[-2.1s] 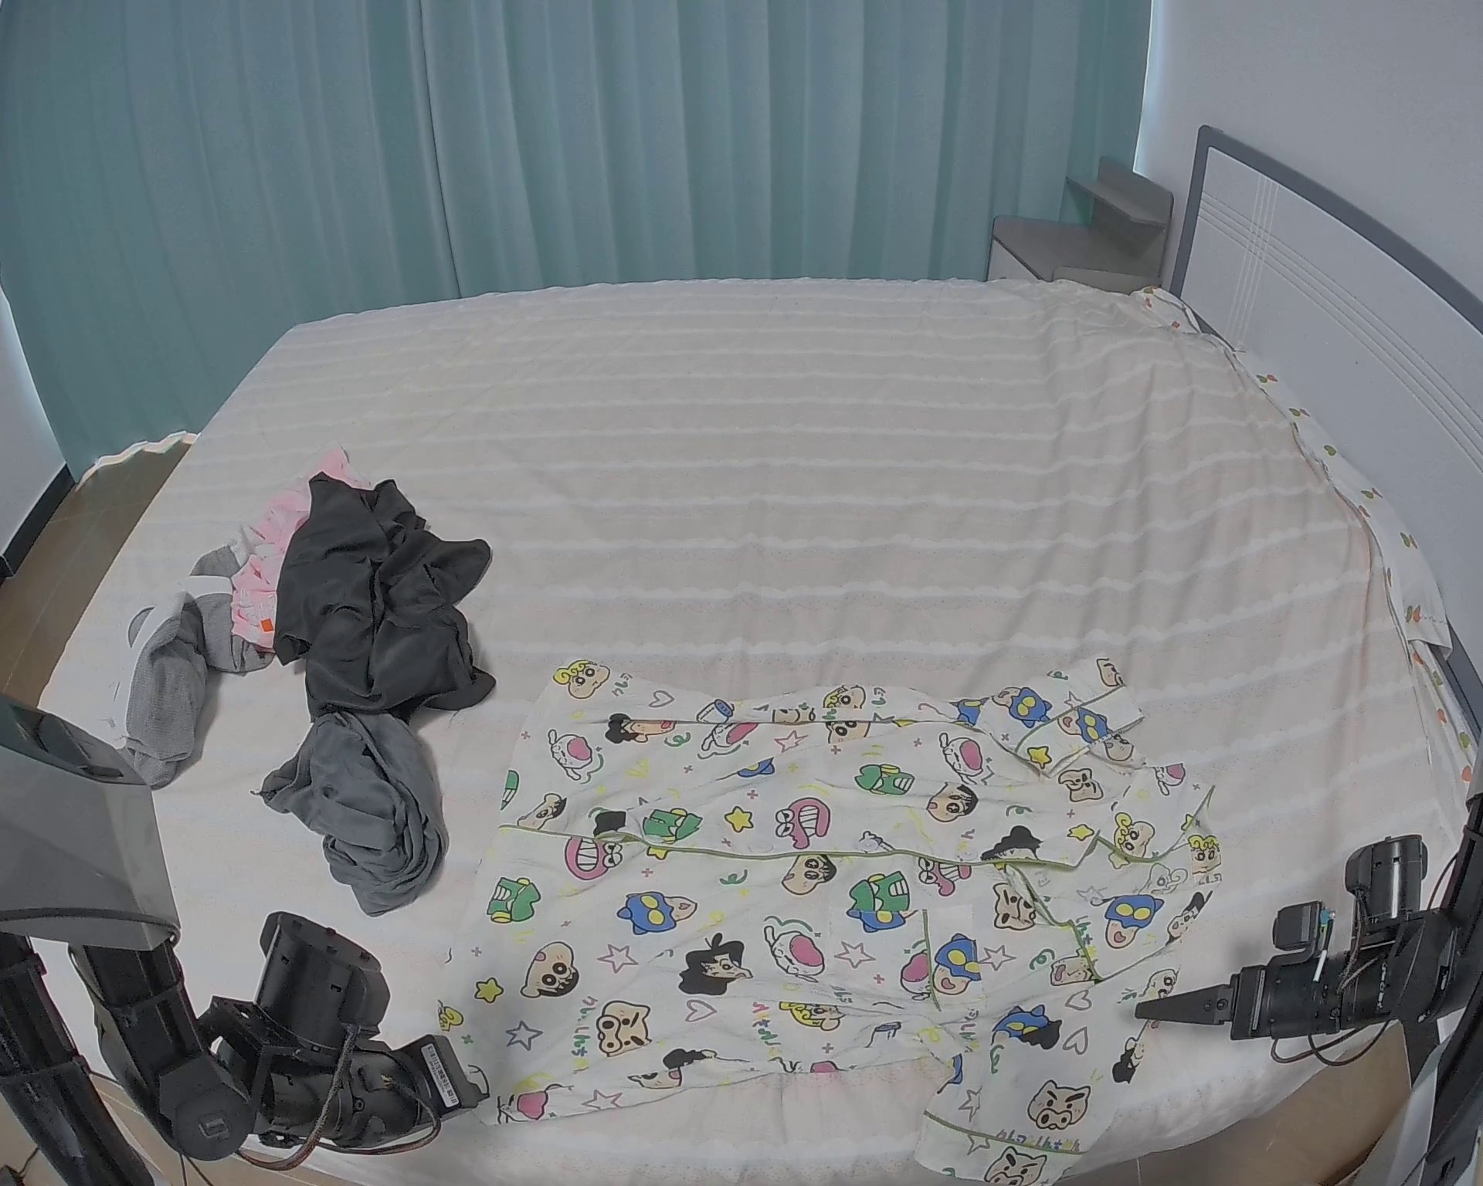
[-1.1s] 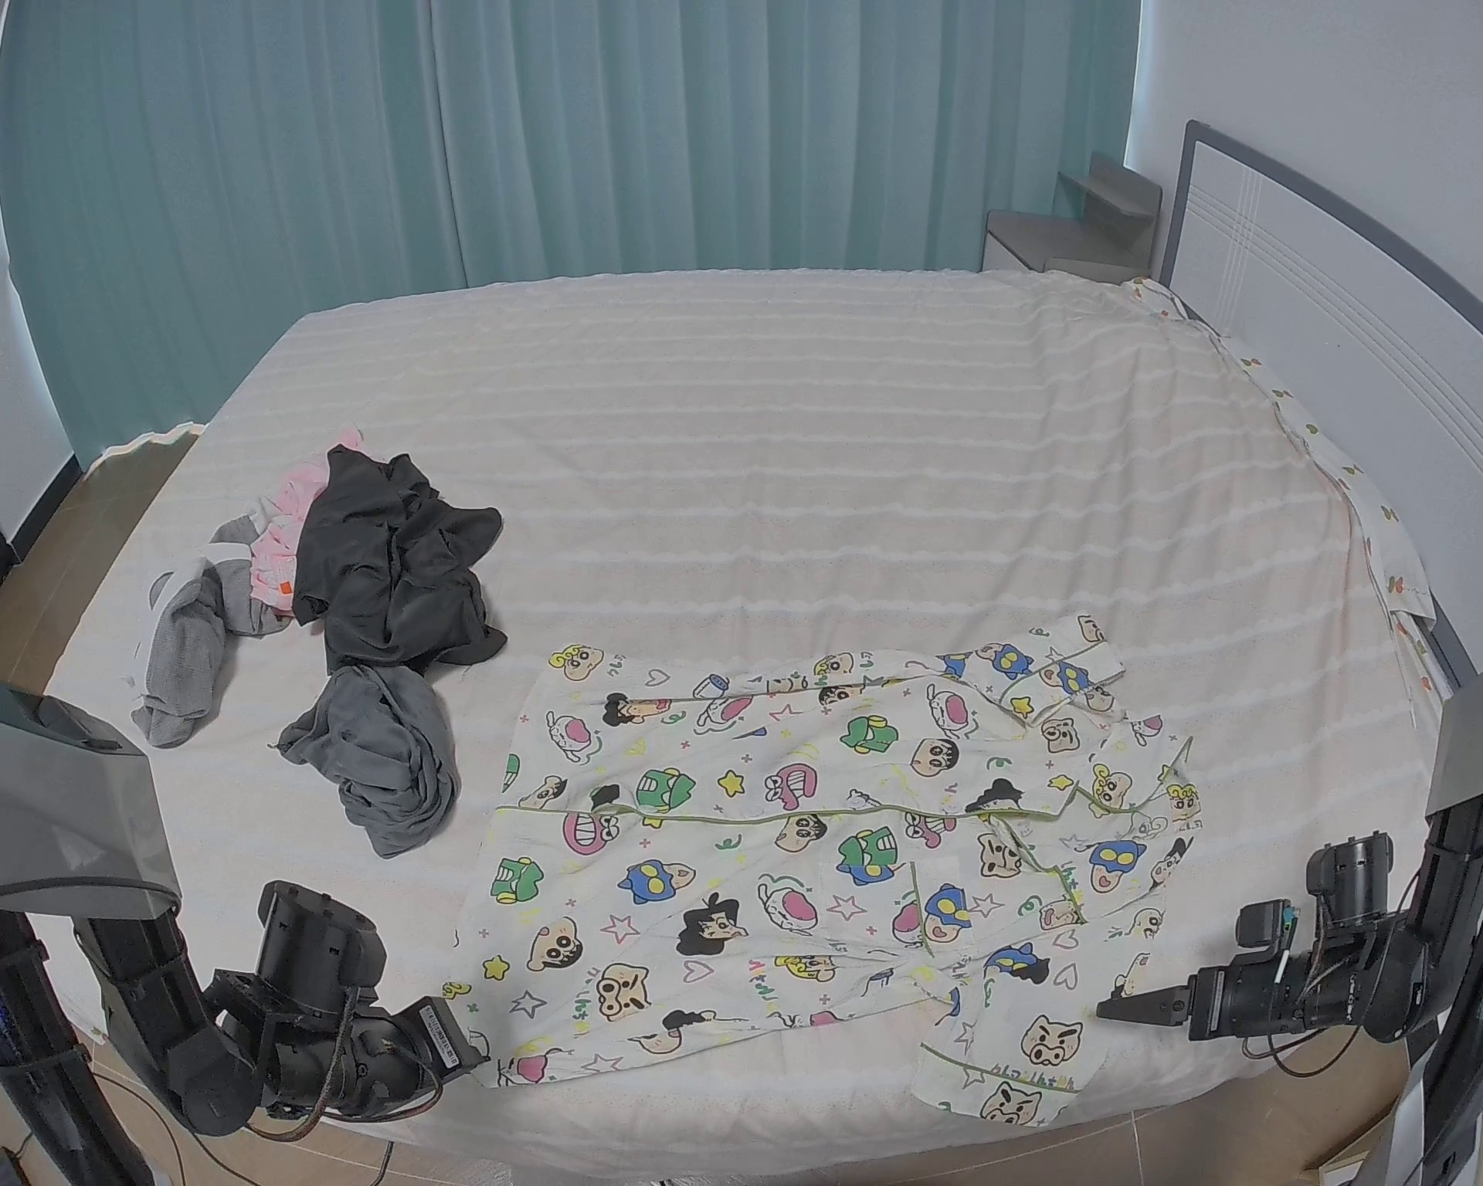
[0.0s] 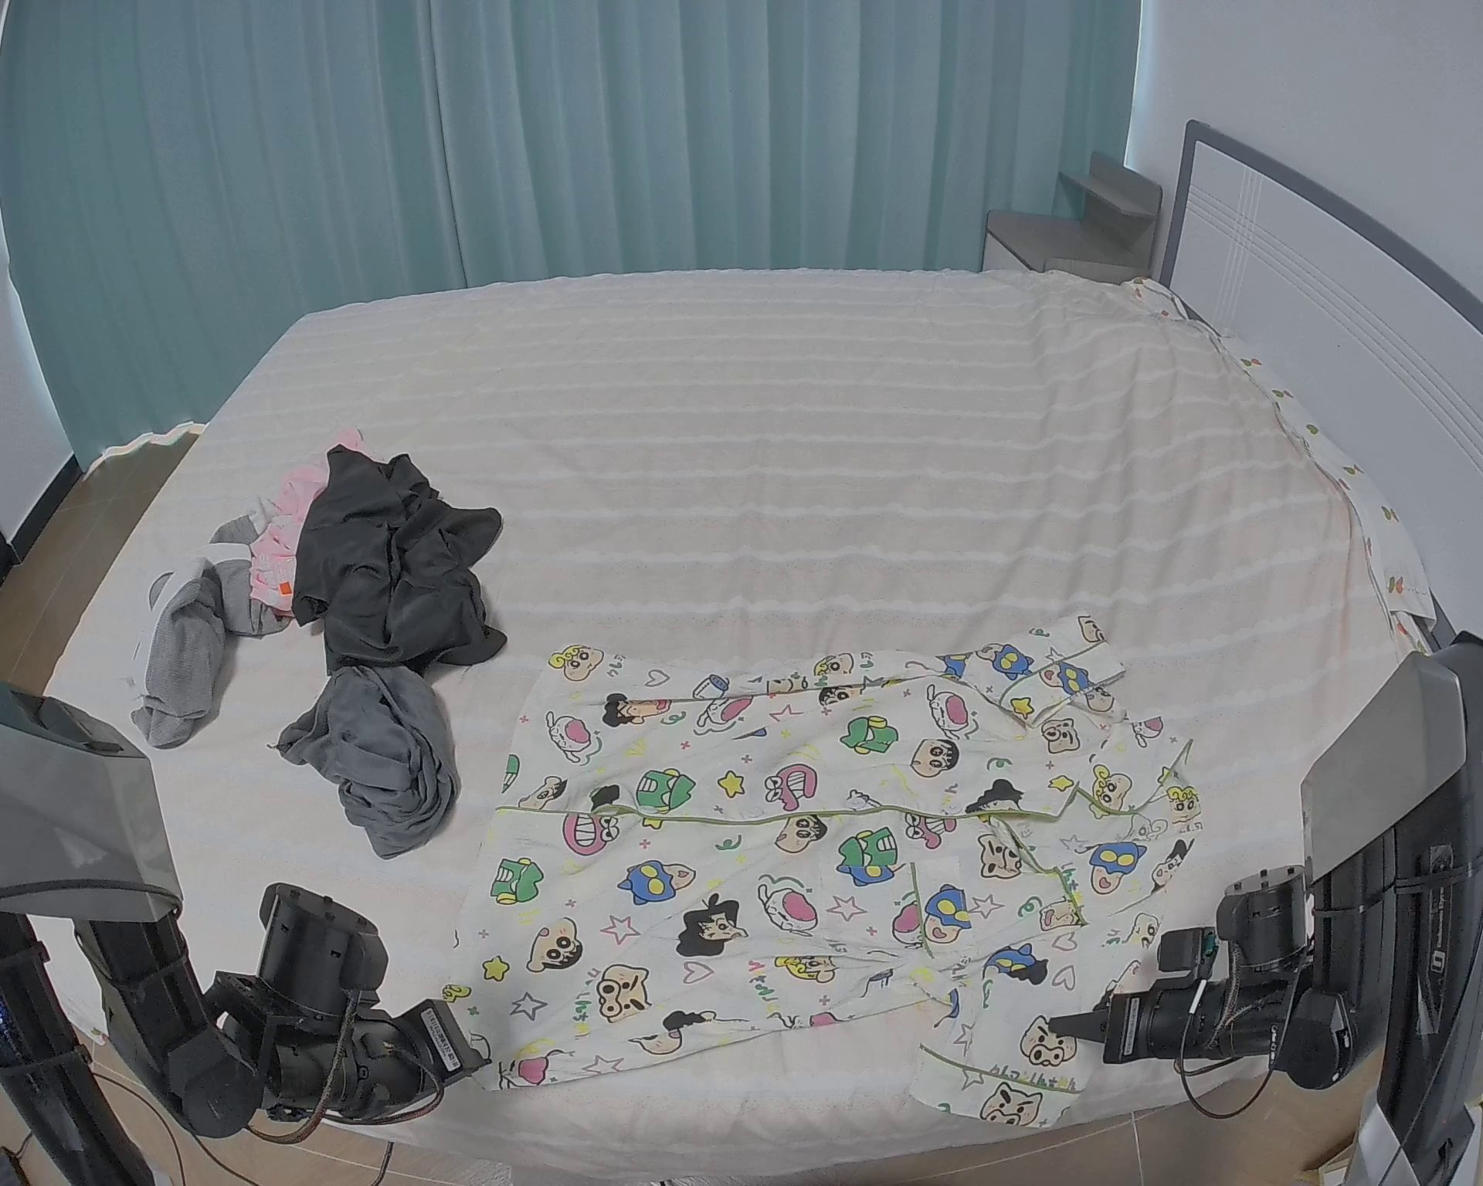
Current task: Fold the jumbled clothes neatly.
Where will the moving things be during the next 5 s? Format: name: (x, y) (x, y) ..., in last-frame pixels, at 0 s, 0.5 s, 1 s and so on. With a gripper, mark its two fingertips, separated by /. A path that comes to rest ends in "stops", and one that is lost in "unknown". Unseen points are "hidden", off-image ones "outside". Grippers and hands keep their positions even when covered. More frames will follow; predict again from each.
white cartoon-print pajama shirt: (841, 862) (841, 862) (839, 873) (839, 882) (838, 889) (836, 885) (835, 873) (833, 862) (832, 870) (832, 906) (832, 927)
robot's left gripper: (475, 1058)/(479, 1056) (470, 1064)/(474, 1062) (463, 1078)/(467, 1076) (462, 1099)/(466, 1097) (462, 1105)/(466, 1103) (462, 1105)/(466, 1104) (463, 1099)/(467, 1098) (406, 1095)/(495, 1053) (389, 922)/(471, 861) (410, 815)/(494, 744) (455, 745)/(549, 705)
robot's right gripper: (1052, 1014)/(1073, 1011) (1075, 1022)/(1078, 1022) (1108, 1050)/(1111, 1050) (1122, 1079)/(1124, 1079) (1129, 1094)/(1132, 1094) (1104, 1102)/(1155, 1088) (1096, 1096)/(1166, 1076) (1102, 1078)/(1169, 1061) (1118, 1044)/(1177, 1030) stops

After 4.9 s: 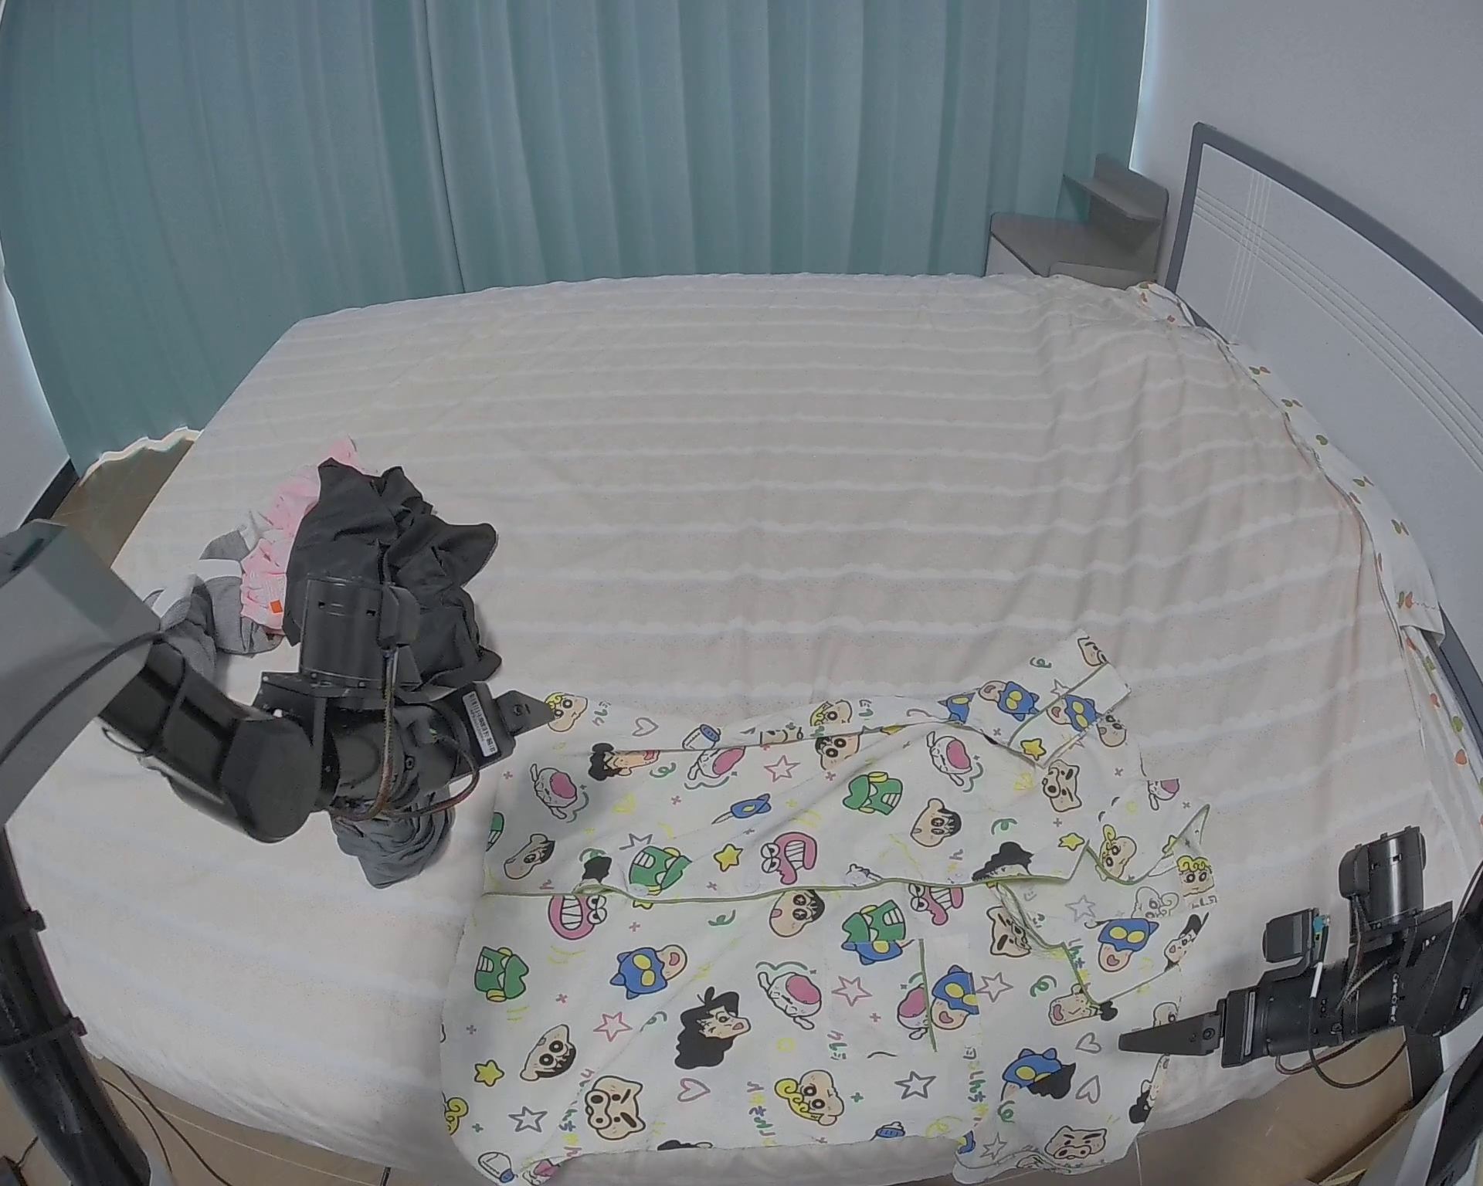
robot's left gripper: (446, 757)/(539, 709) (484, 725)/(572, 692) (536, 725)/(581, 705) (531, 678)/(535, 676) (505, 622)/(508, 619) (494, 666)/(528, 647) (501, 701)/(576, 657) (552, 703)/(566, 695) (539, 653)/(542, 651) (532, 620)/(535, 618) (479, 664)/(556, 615)

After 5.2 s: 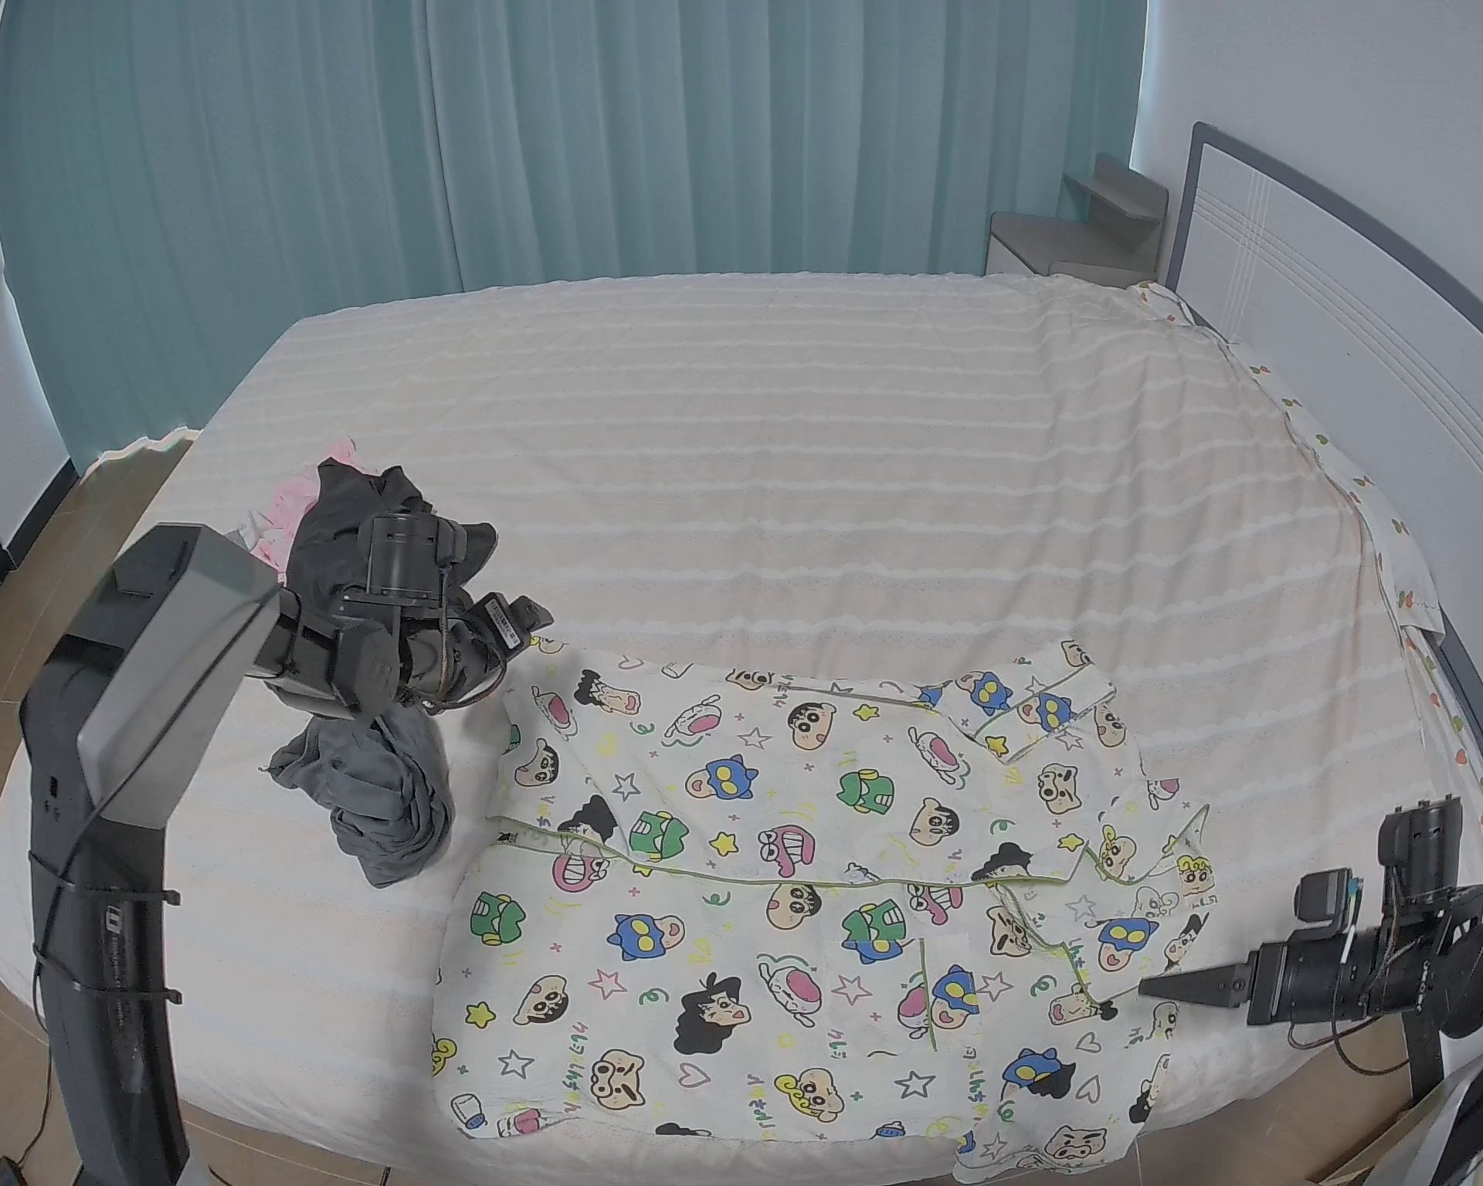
white cartoon-print pajama shirt: (825, 908) (826, 925) (826, 942) (827, 959) (827, 959) (832, 950) stops
robot's left gripper: (465, 674)/(540, 616) (397, 716)/(455, 620) (418, 786)/(470, 685) (426, 820)/(481, 722) (427, 826)/(481, 729) (427, 834)/(482, 738) (428, 842)/(484, 747) (431, 848)/(487, 753) (433, 856)/(489, 762) stops
robot's right gripper: (1142, 982)/(1191, 978) (1118, 724)/(1166, 788) (1042, 674)/(1099, 751) (1013, 714)/(1071, 787) (992, 702)/(1048, 774) (976, 554)/(1026, 629) (995, 508)/(1054, 568) (1042, 608)/(1105, 654) (1027, 662)/(1094, 694) (1053, 690)/(1062, 694) (1083, 664)/(1086, 666)

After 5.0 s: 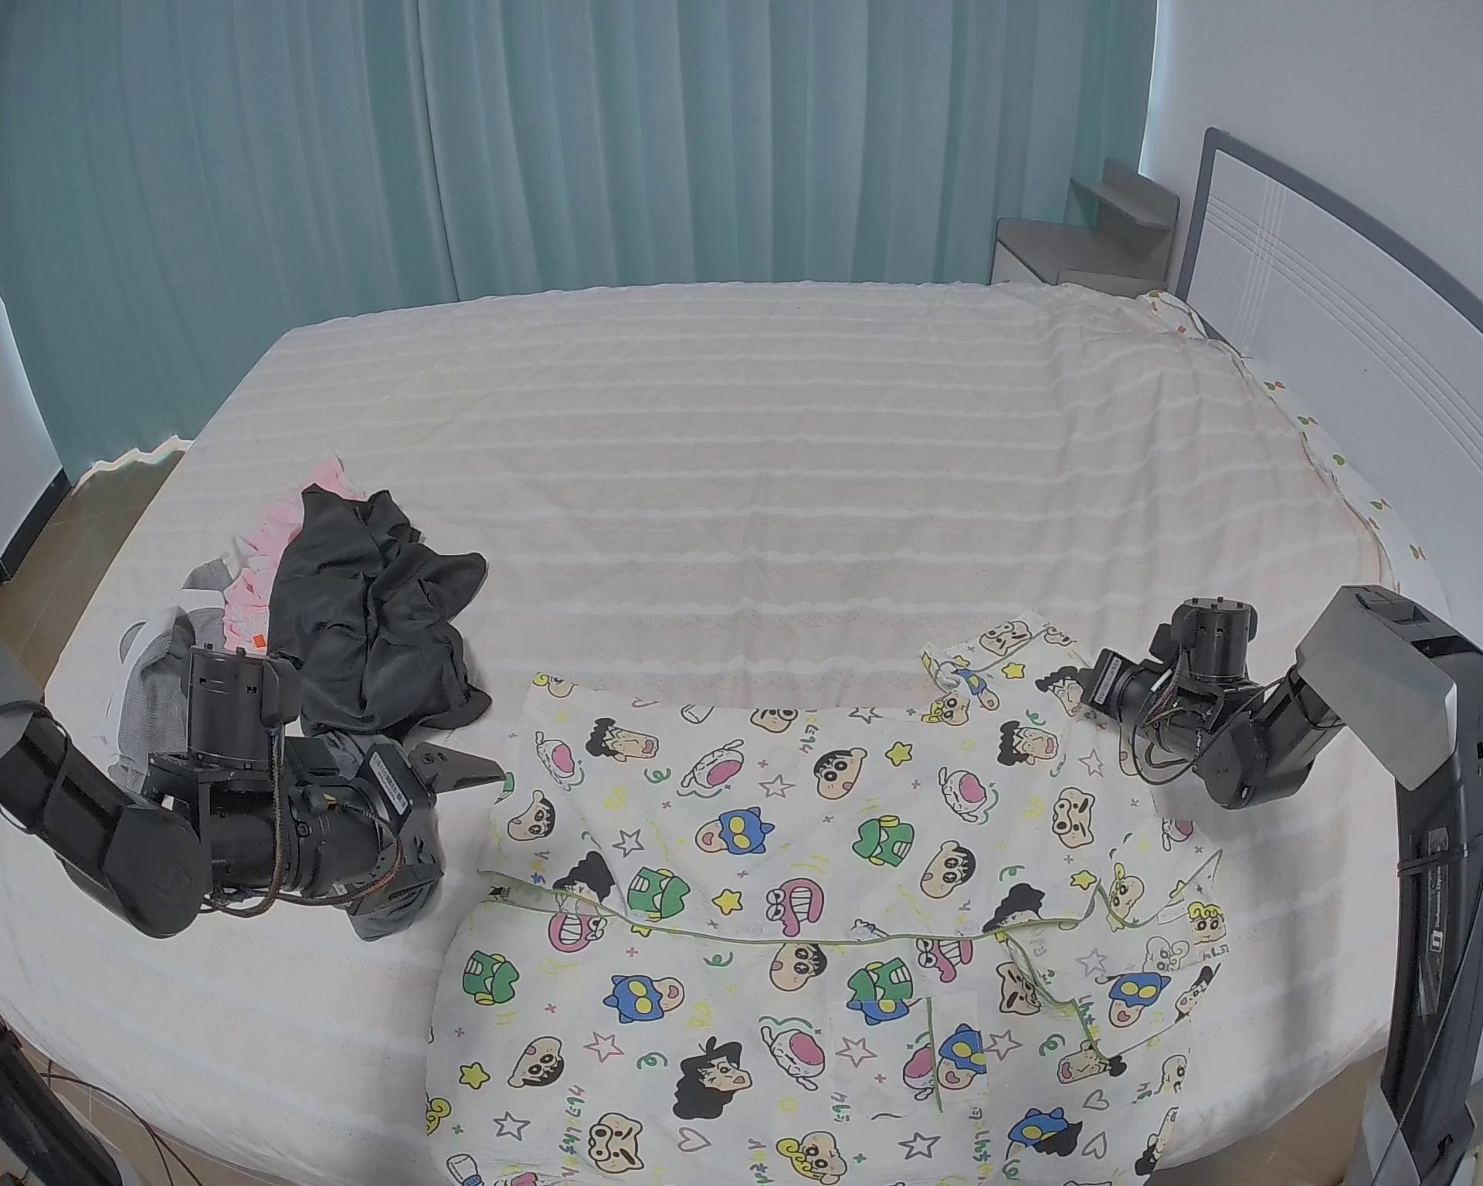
robot's right gripper: (1083, 664)/(1086, 666) (1072, 636)/(1109, 657) (1116, 675)/(1177, 716) (1155, 758)/(1205, 808) (1114, 843)/(1166, 885) (1107, 881)/(1163, 920) (1085, 873)/(1141, 910) (1086, 824)/(1140, 864) (1087, 747)/(1137, 790) (1111, 710)/(1158, 757) (1153, 703)/(1196, 753)

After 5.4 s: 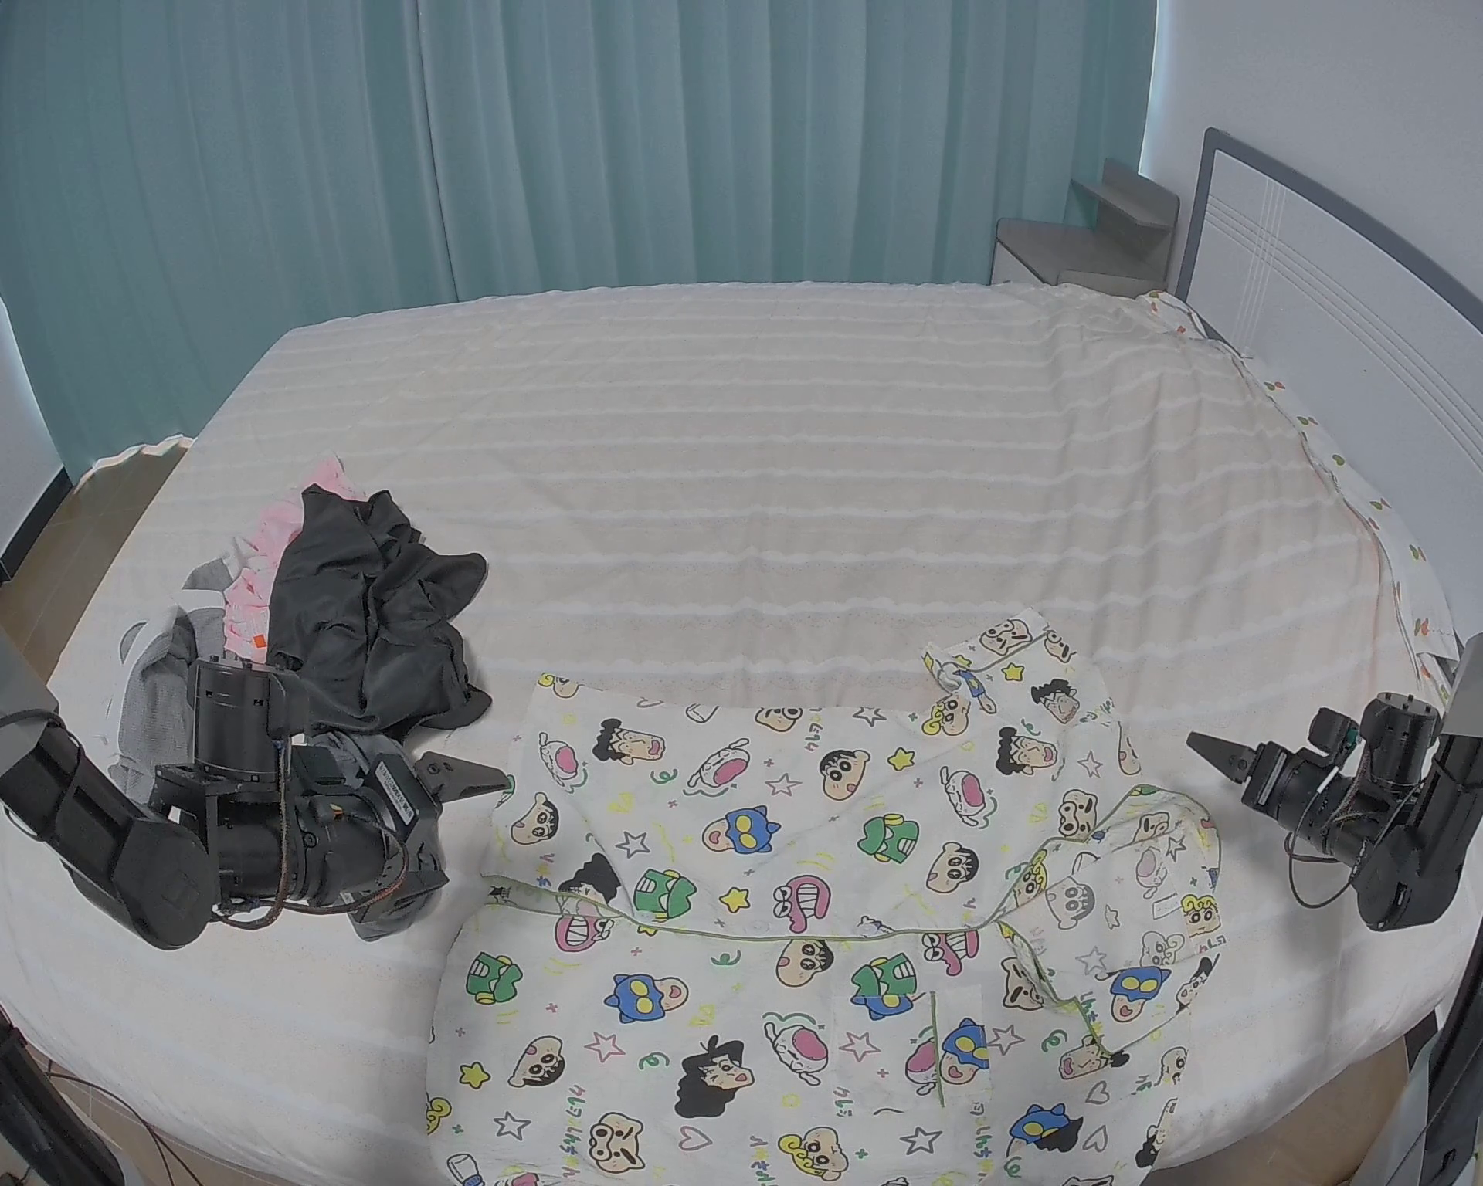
robot's left gripper: (441, 870)/(498, 778) (442, 873)/(498, 782) (444, 875)/(501, 785) (443, 878)/(501, 788) (443, 880)/(501, 791) (445, 885)/(503, 797) (447, 888)/(505, 800) (450, 890)/(509, 804) stops
robot's right gripper: (1193, 729)/(1242, 753) (1155, 804)/(1209, 780) (1148, 795)/(1173, 784) (1160, 774)/(1162, 773) (1157, 776)/(1159, 777) (1150, 769)/(1152, 771) (1154, 777)/(1156, 779) (1148, 751)/(1170, 785) (1180, 712)/(1218, 761) (1136, 740)/(1171, 786) (1084, 752)/(1129, 793)

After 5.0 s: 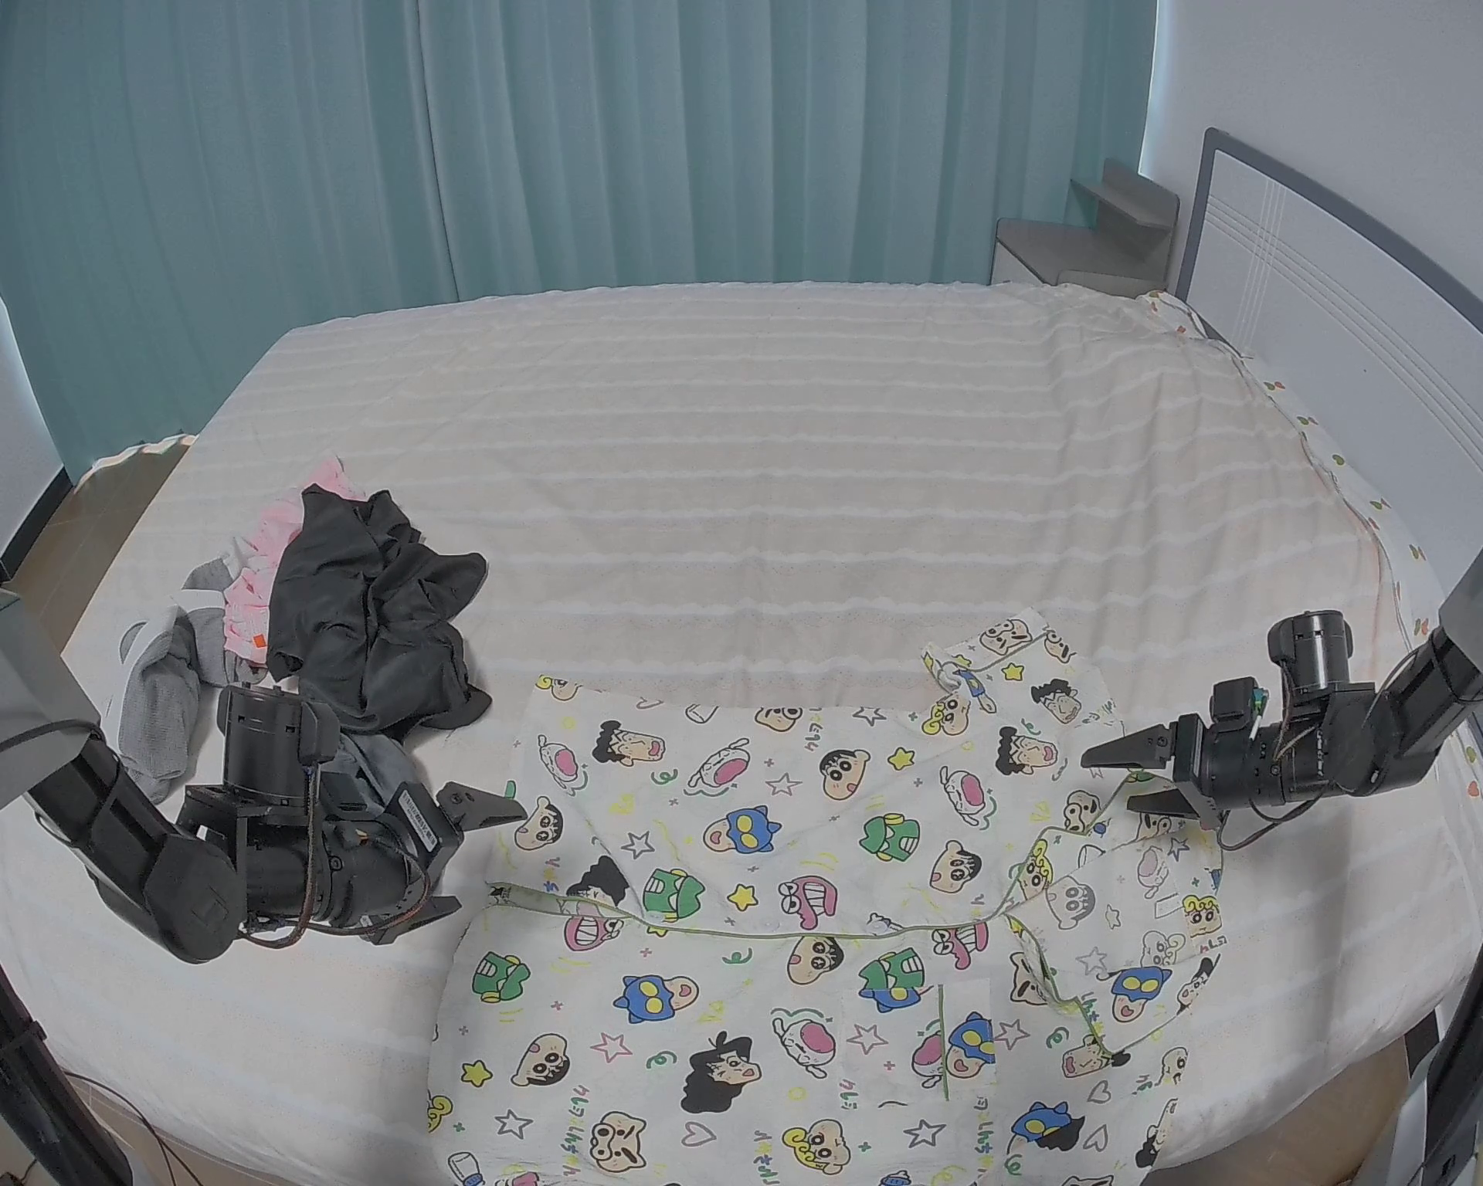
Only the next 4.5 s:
white cartoon-print pajama shirt: (839, 938) (839, 938) (839, 938) (837, 909) (833, 834) (830, 797) stops
robot's left gripper: (455, 896)/(515, 809) (458, 902)/(519, 816) (469, 911)/(533, 827) (480, 921)/(551, 841) (488, 937)/(572, 866) (465, 1010)/(565, 953) (507, 1044)/(601, 978) (514, 1015)/(594, 938) (522, 996)/(533, 985) (503, 979)/(507, 974)
robot's right gripper: (1084, 752)/(1129, 793) (1082, 719)/(1120, 771) (1115, 738)/(1144, 799) (1151, 869)/(1189, 895) (1146, 921)/(1190, 939) (1142, 942)/(1188, 954) (1139, 949)/(1185, 960) (1137, 940)/(1183, 943) (1134, 953)/(1178, 958) (1124, 994)/(1177, 985)

